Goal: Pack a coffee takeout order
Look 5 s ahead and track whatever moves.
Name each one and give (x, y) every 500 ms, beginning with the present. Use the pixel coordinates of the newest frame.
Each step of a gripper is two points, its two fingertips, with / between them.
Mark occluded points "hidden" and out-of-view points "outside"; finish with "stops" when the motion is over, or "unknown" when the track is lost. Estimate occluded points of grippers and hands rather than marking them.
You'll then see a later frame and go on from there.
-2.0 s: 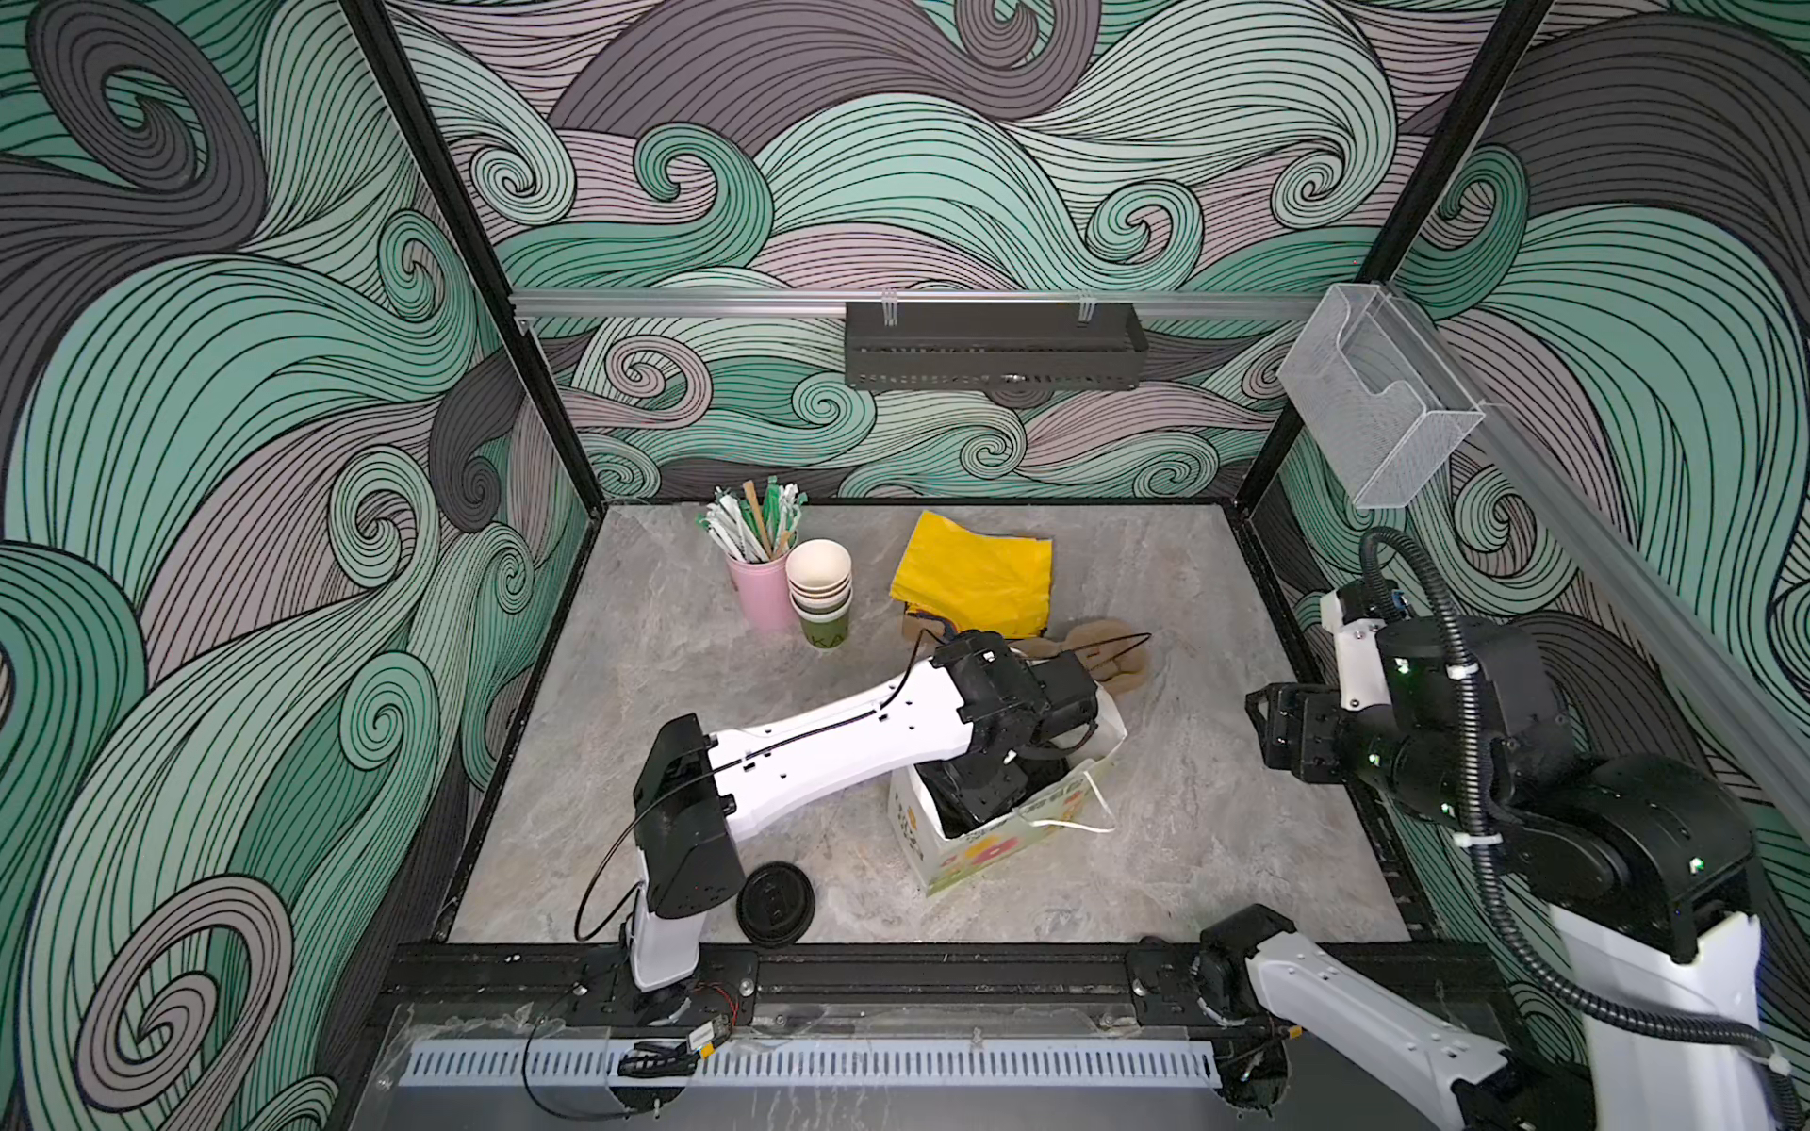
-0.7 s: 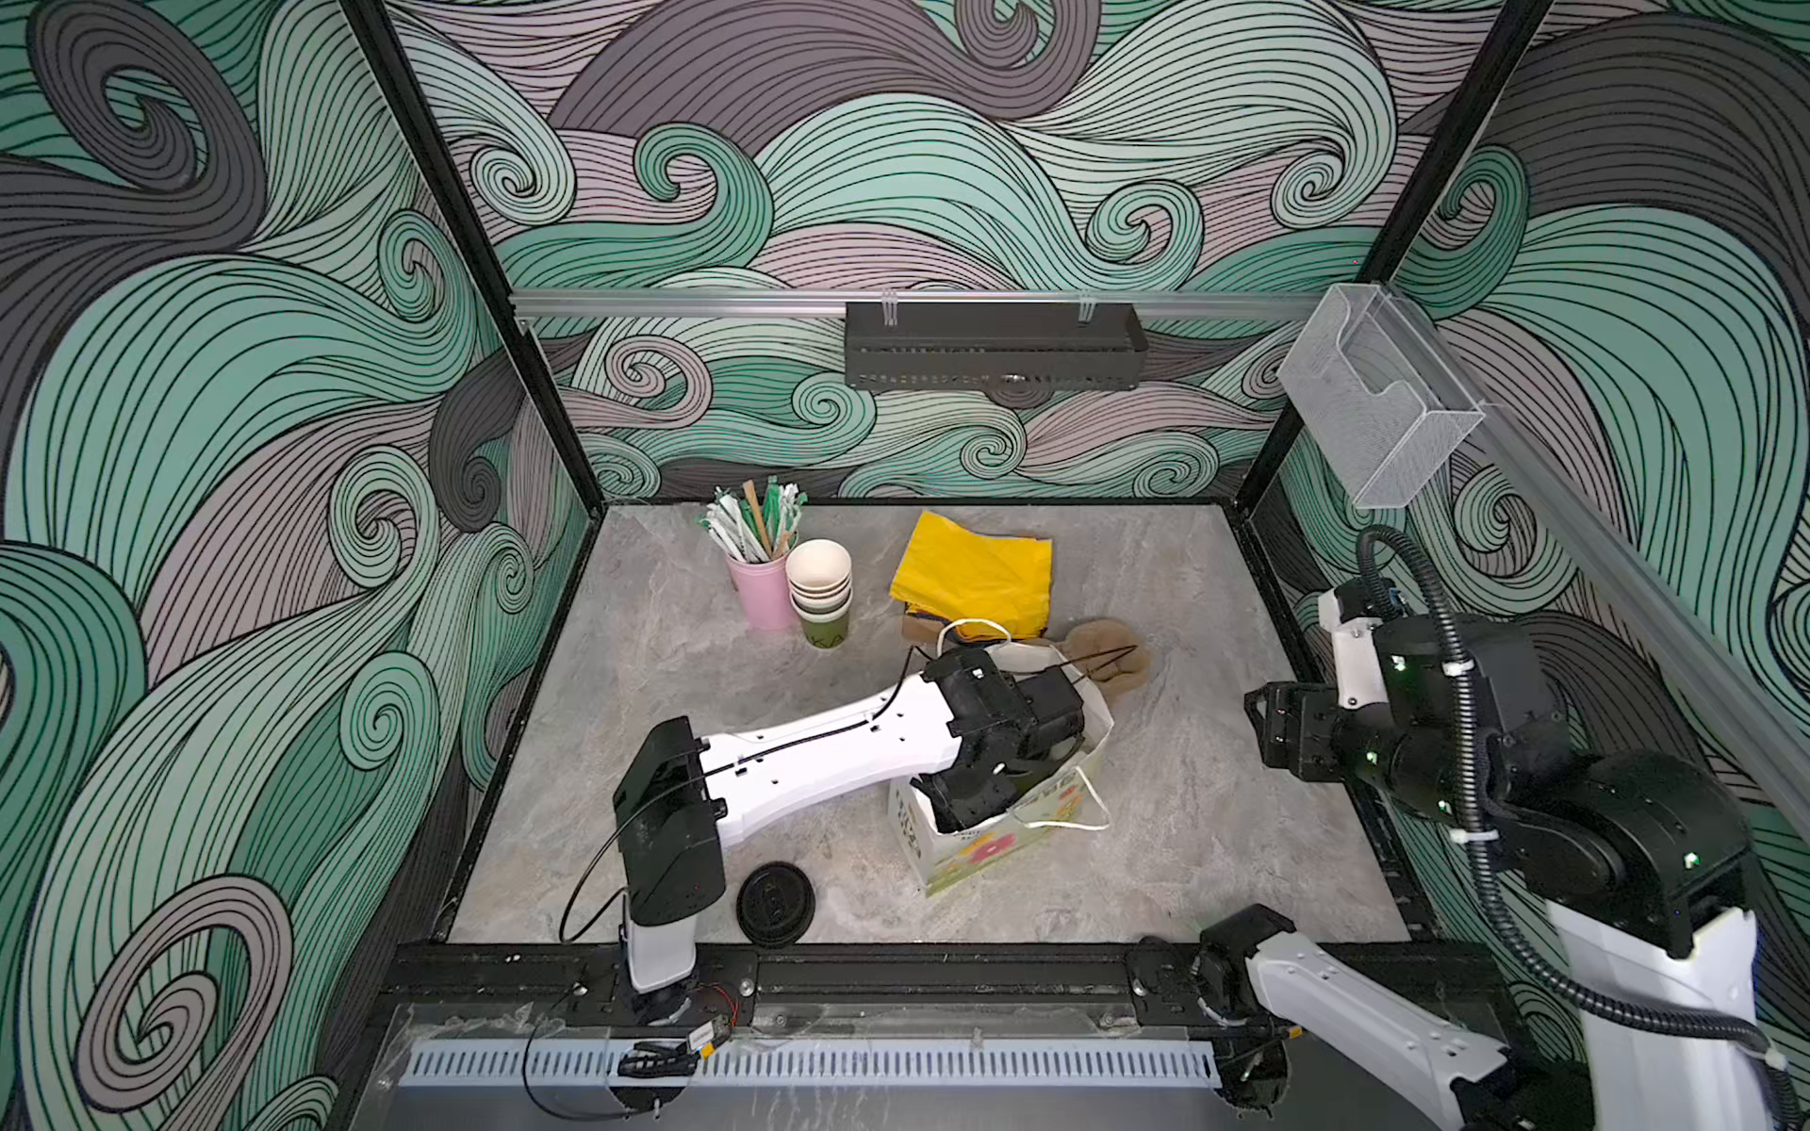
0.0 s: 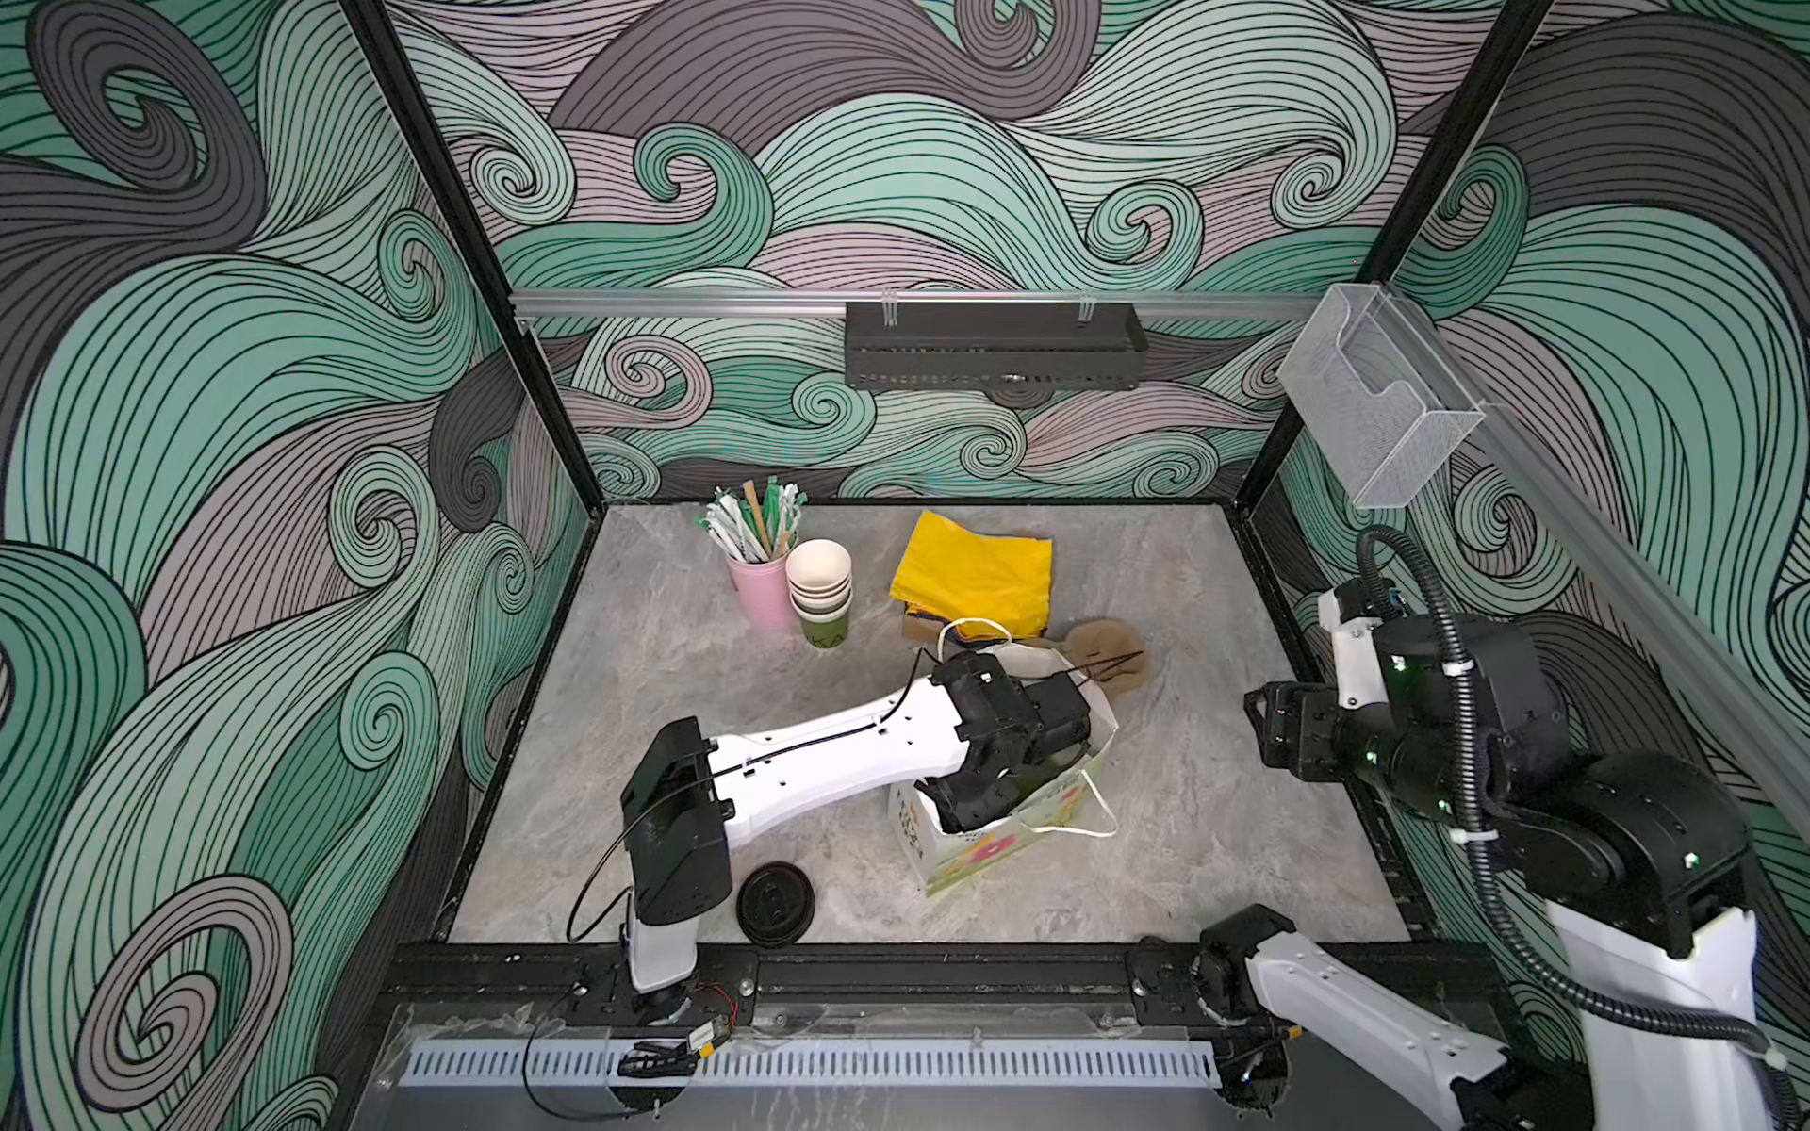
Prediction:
robot's left gripper: (932, 778)/(968, 823) (933, 779)/(969, 824) (931, 785)/(967, 831) (929, 786)/(965, 831) (926, 790)/(963, 833) (937, 784)/(975, 827) (946, 778)/(987, 822) (953, 770)/(1000, 820) stops
robot's right gripper: (1246, 700)/(1328, 702) (1247, 700)/(1329, 702) (1248, 701)/(1330, 703) (1251, 703)/(1334, 705) (1253, 704)/(1335, 707) (1253, 705)/(1336, 708) (1256, 707)/(1339, 711) (1256, 708)/(1339, 712) (1152, 747)/(1211, 746) (1128, 732)/(1157, 733) (1135, 733)/(1139, 733)

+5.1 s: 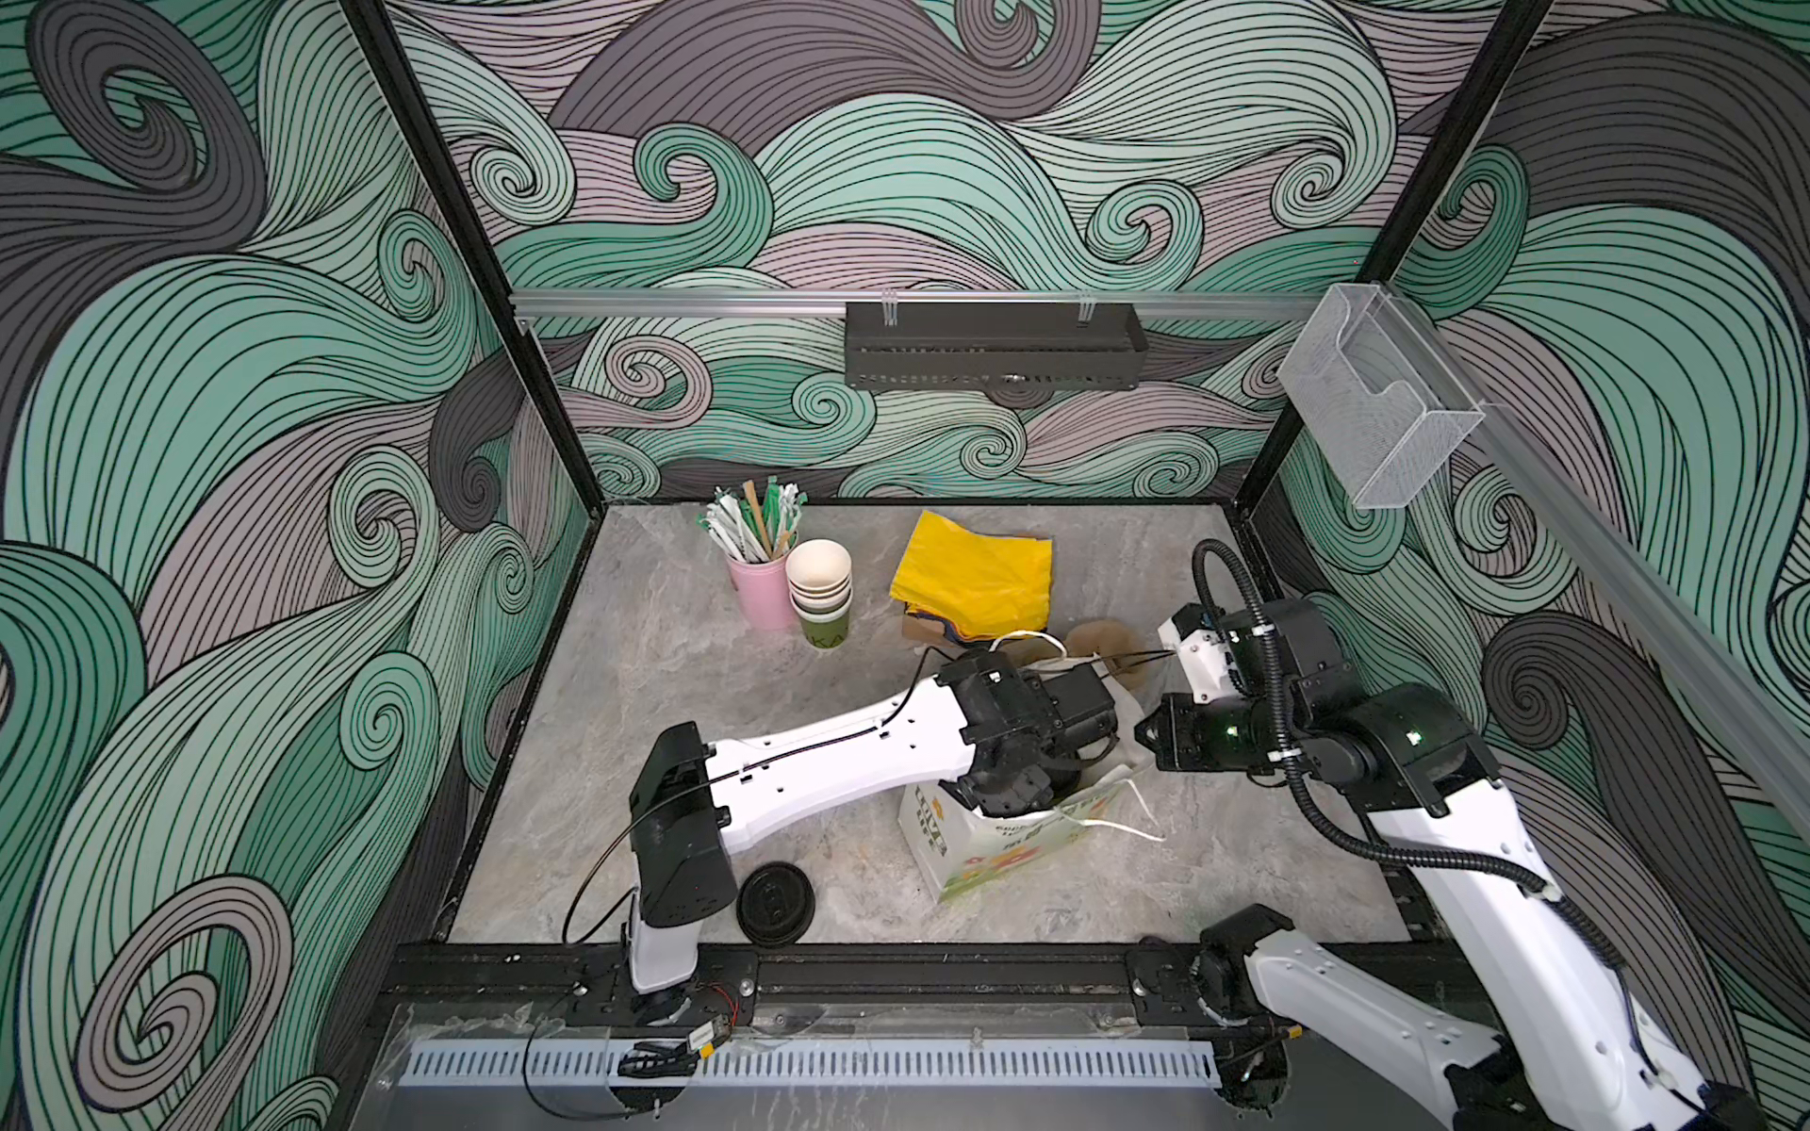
robot's left gripper: (960, 757)/(1009, 808) (956, 752)/(1008, 808) (967, 737)/(1020, 792) (987, 747)/(1038, 806) (1016, 737)/(1064, 801) (1027, 687)/(1083, 754) (910, 570)/(988, 608) (729, 563)/(795, 552) (760, 563)/(805, 568) (768, 534)/(797, 540) (781, 534)/(792, 537)
robot's right gripper: (1136, 734)/(1138, 734) (1132, 735)/(1134, 735) (1121, 739)/(1123, 739) (1122, 739)/(1124, 739) (1123, 739)/(1124, 739) (1121, 740)/(1135, 740) (1145, 714)/(1194, 714) (1175, 663)/(1235, 666) (1156, 657)/(1215, 658) stops

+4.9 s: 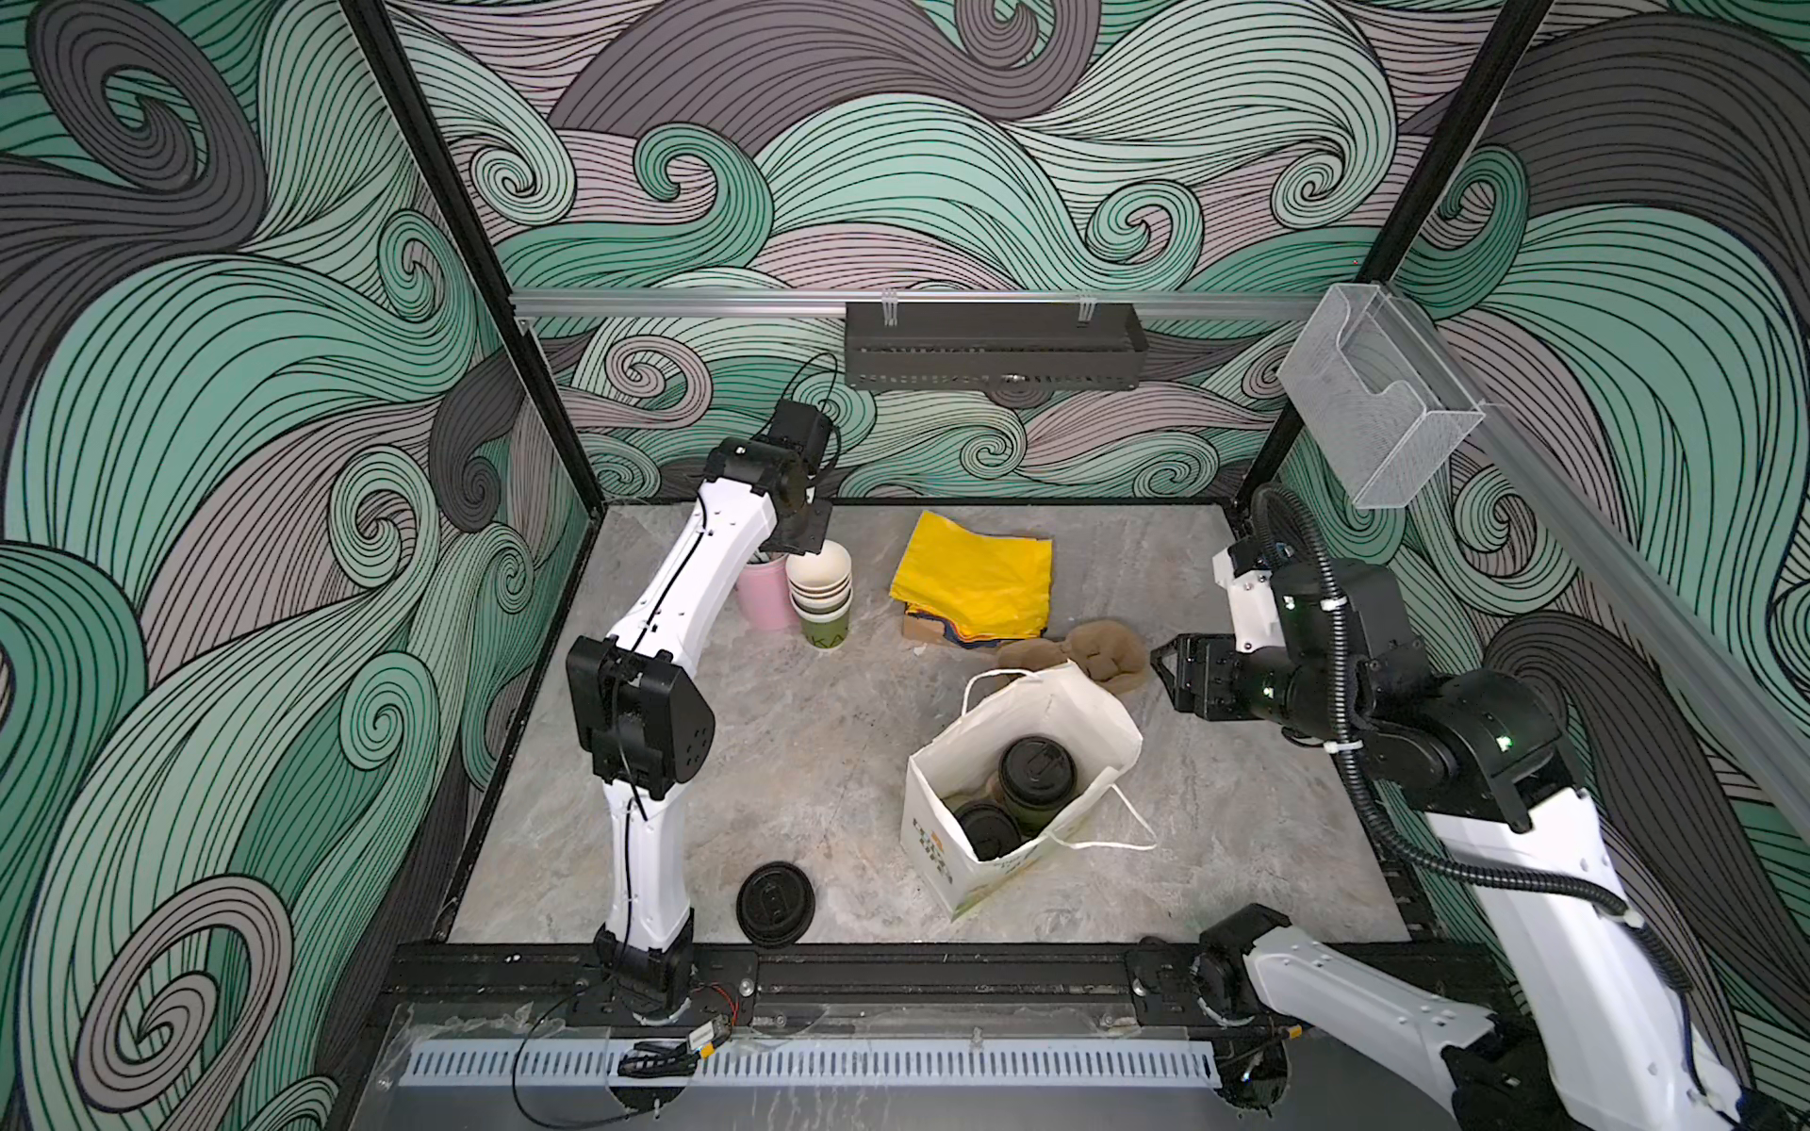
brown stirrer stick: hidden hidden hidden hidden (761, 516) (769, 534) (783, 577) (781, 601) (779, 587) (910, 611) (994, 708)
robot's left gripper: (781, 534)/(795, 537) (777, 535)/(787, 537) (785, 535)/(786, 535) (774, 497)/(776, 498) (750, 442)/(752, 442) (768, 476)/(770, 476) (783, 525)/(785, 524) (788, 539)/(790, 539) (779, 544)/(795, 534) (670, 541)/(715, 508) (709, 566)/(754, 534)
robot's right gripper: (1153, 657)/(1213, 657) (1160, 657)/(1221, 656) (1169, 658)/(1232, 659) (1181, 664)/(1246, 666) (1134, 620)/(1187, 610) (949, 577)/(983, 545) (809, 602)/(834, 560) (773, 562)/(788, 540) (766, 561)/(767, 559) (880, 568)/(882, 566) (1047, 691)/(1048, 689)

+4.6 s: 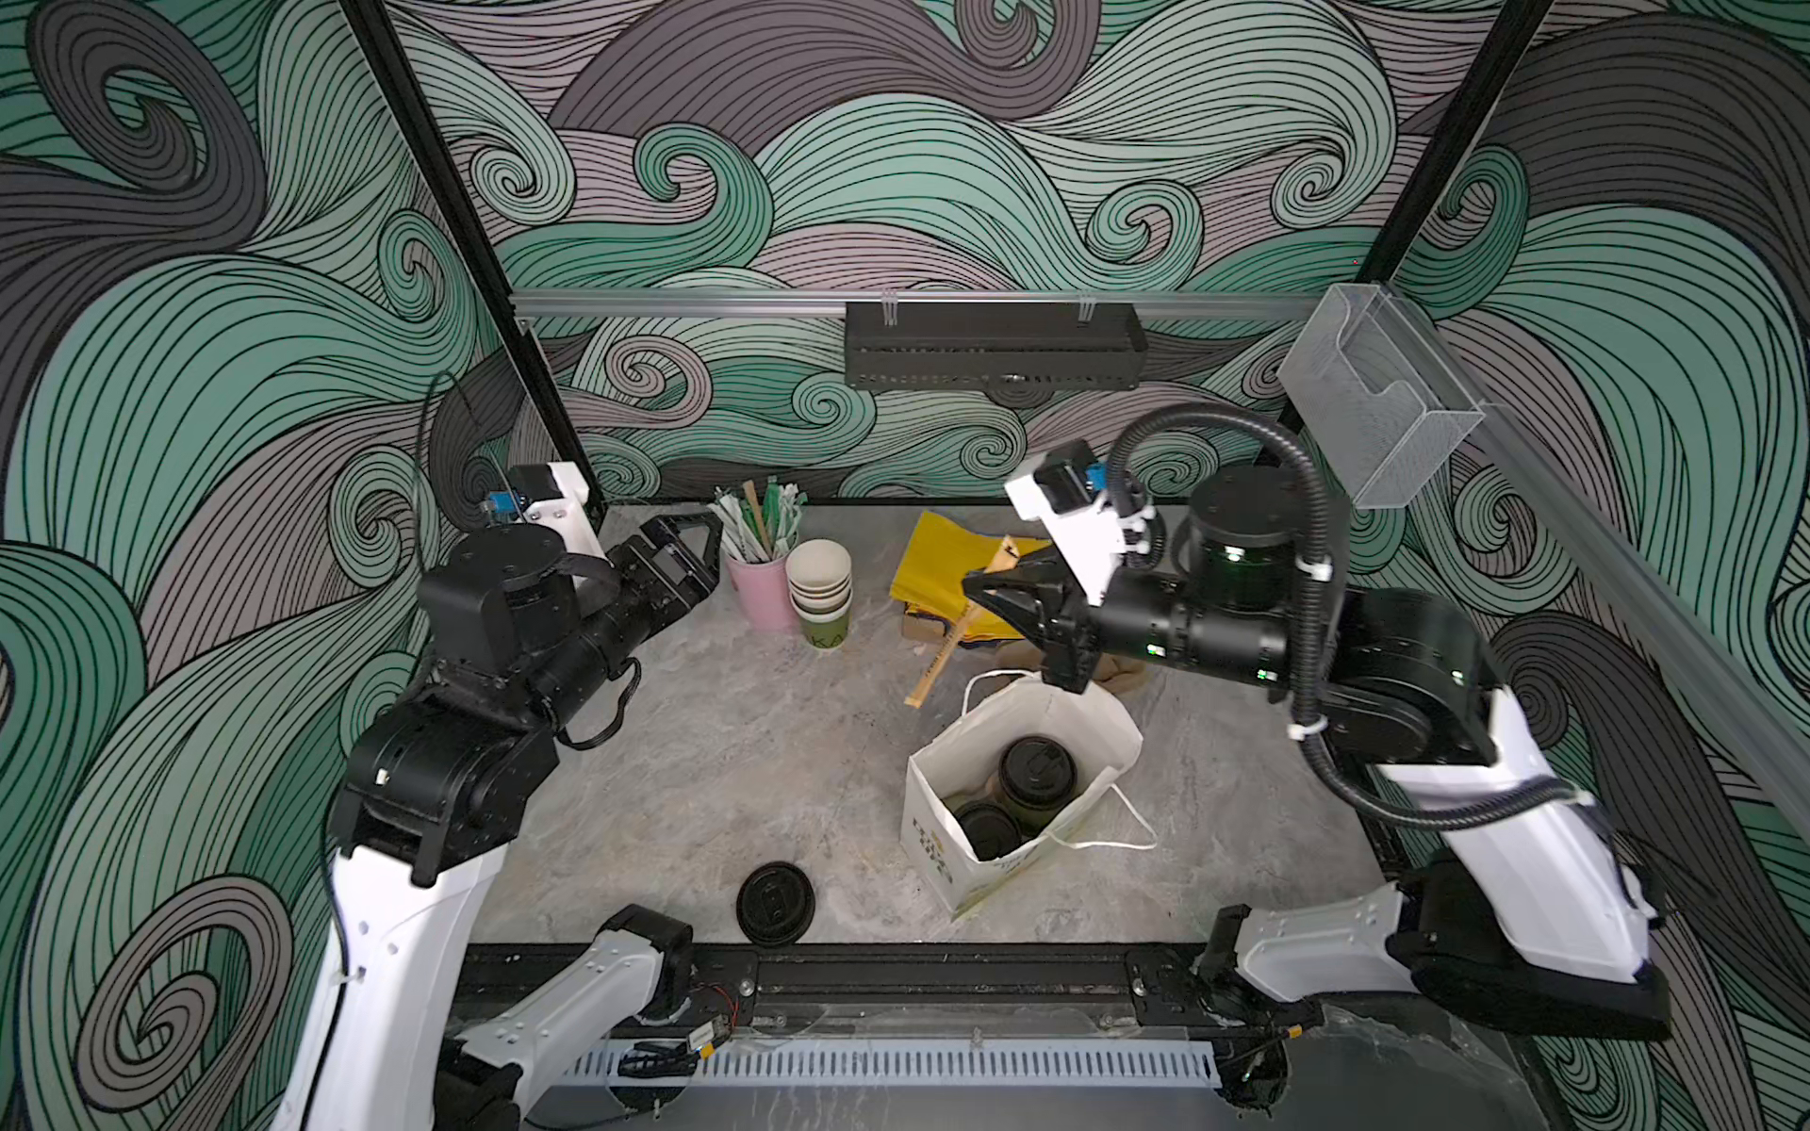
brown stirrer stick: (959, 622) (1008, 739) (992, 789) (951, 791) stops
robot's left gripper: (675, 551)/(721, 517) (711, 575)/(756, 542) (700, 589)/(743, 555) (696, 554)/(743, 532) (711, 525)/(746, 518) (727, 514)/(753, 511) (729, 513)/(748, 512) (726, 515)/(740, 513) (732, 506)/(734, 506) (724, 466)/(726, 466) (714, 430)/(717, 429)
robot's right gripper: (964, 586)/(965, 584) (1033, 726)/(1034, 725) (981, 787)/(985, 781) (995, 733)/(1017, 690) (1037, 695)/(1065, 665) (1055, 694)/(1084, 667) stops

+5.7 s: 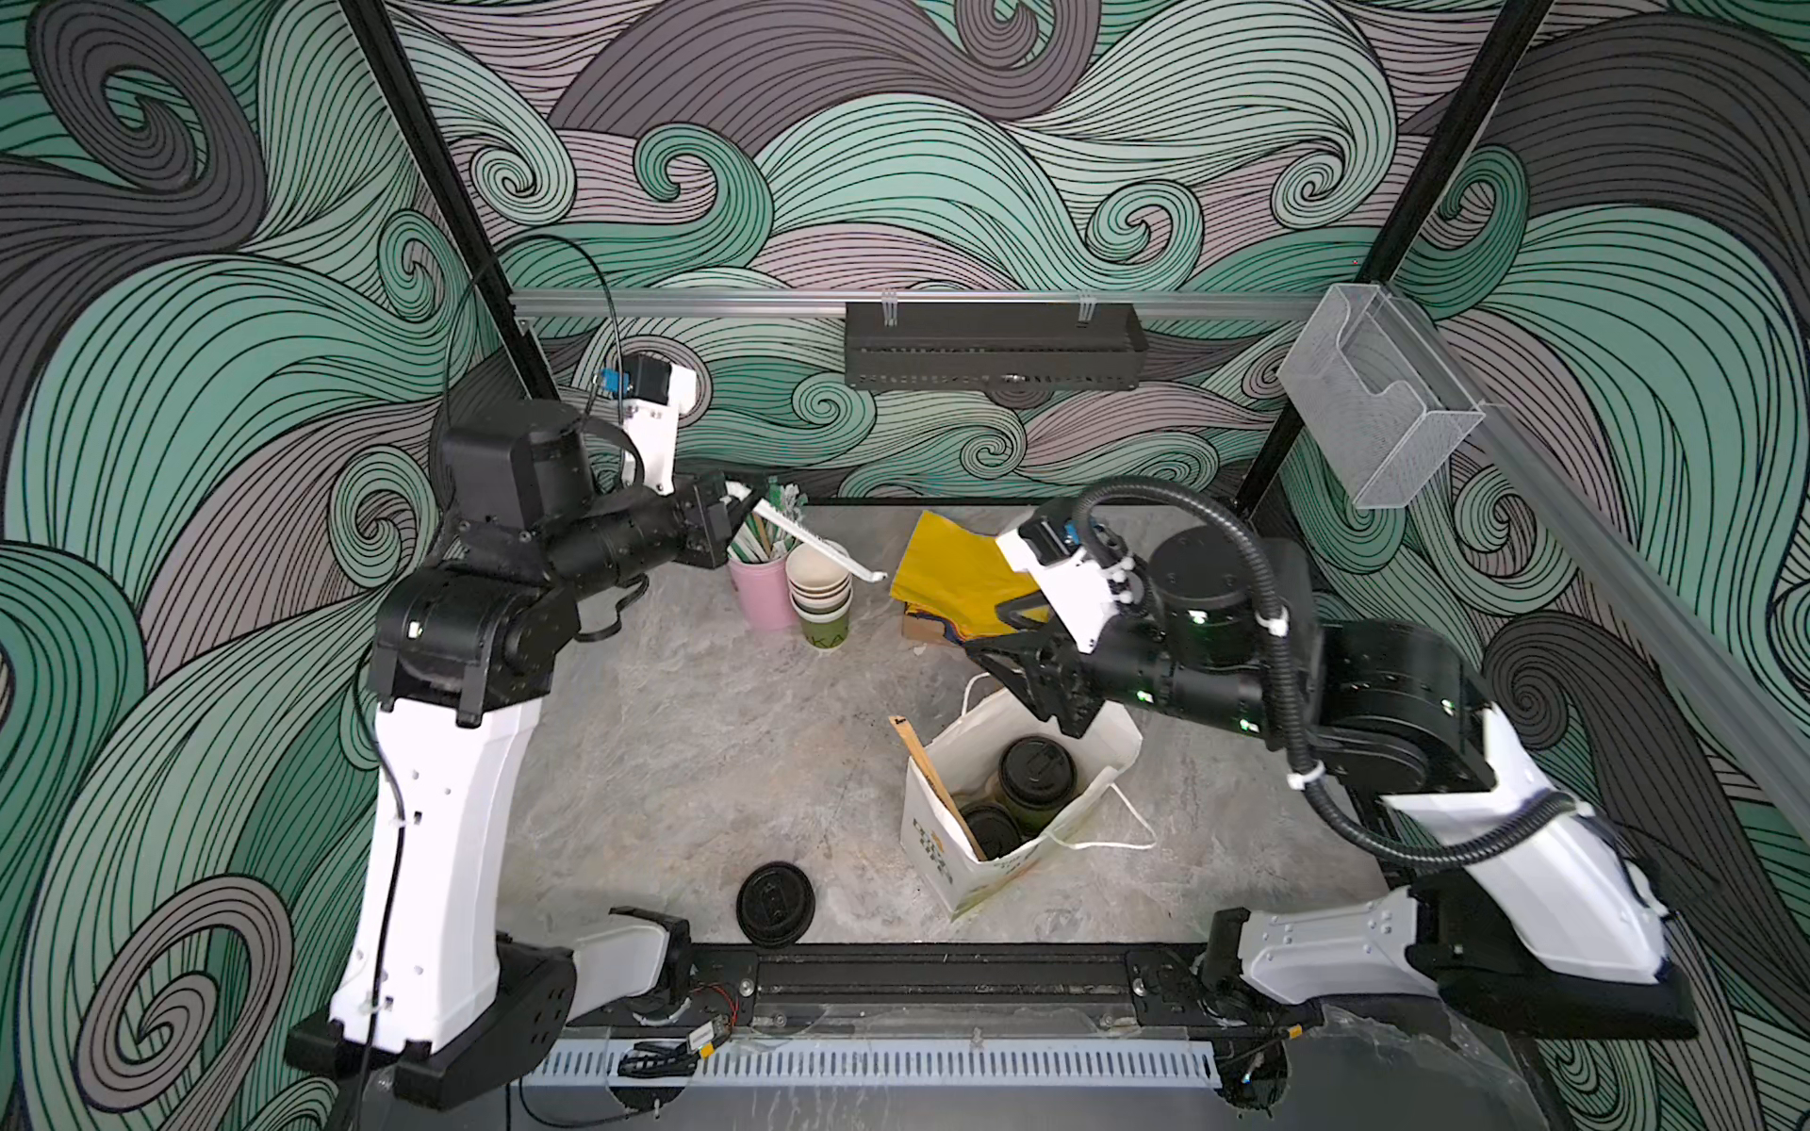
brown stirrer stick: (939, 789) (939, 789) (939, 789) (939, 789) (939, 789) (939, 789) (939, 789) (939, 789) (940, 789) (960, 785) (990, 791)
white wrapped straw: (806, 534) (823, 642) (840, 676) (863, 687) (947, 711) (972, 718) (963, 748) (972, 782) (976, 792) hidden (973, 793)
robot's left gripper: (763, 483)/(765, 483) (781, 595)/(782, 597) (791, 603)/(792, 604) (788, 592)/(809, 611) (703, 561)/(764, 571) (734, 675)/(775, 643) (746, 689)/(781, 653) stops
robot's right gripper: (964, 648)/(993, 614) (775, 655)/(789, 627) (786, 662)/(796, 639) (796, 647)/(797, 645) (963, 685)/(964, 682) (938, 696)/(939, 694) (947, 730)/(953, 718) (960, 724)/(980, 690) (900, 758)/(925, 728) (907, 738)/(909, 736) (991, 733)/(992, 731)

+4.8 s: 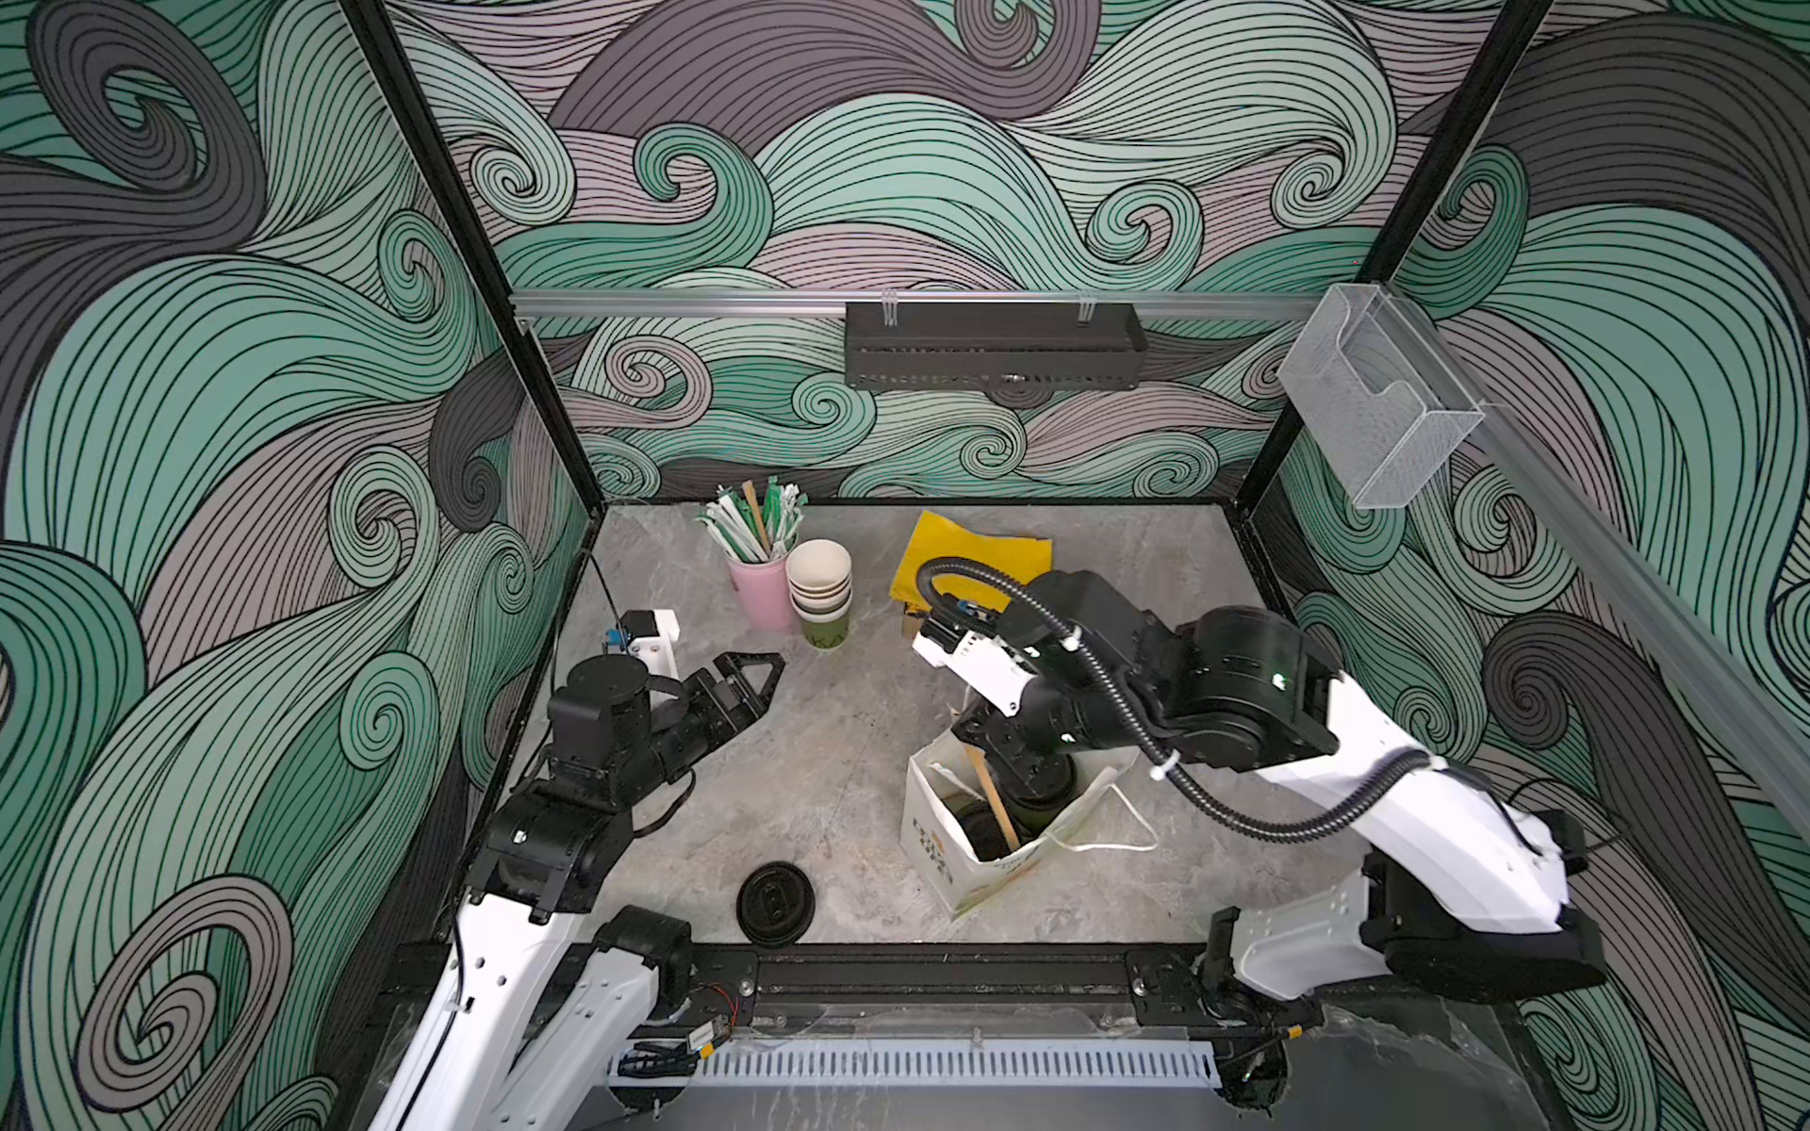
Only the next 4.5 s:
brown stirrer stick: (987, 780) (995, 806) (1004, 814) stops
robot's left gripper: (745, 688)/(782, 659) (752, 685)/(791, 656) (817, 663)/(867, 648) (852, 651)/(902, 628) (913, 639)/(954, 612) (894, 605)/(936, 576) (880, 592)/(920, 564) (895, 588)/(914, 574) (908, 577)/(910, 576) (939, 497)/(940, 496)
robot's right gripper: (957, 732)/(959, 730) (962, 784)/(973, 758) (1043, 620)/(1082, 596) (1077, 593)/(1111, 611) (1111, 558)/(1143, 577) (1124, 581)/(1159, 599) (1129, 585)/(1165, 603) (1132, 585)/(1167, 603) (1135, 589)/(1171, 607) (1149, 584)/(1186, 599)

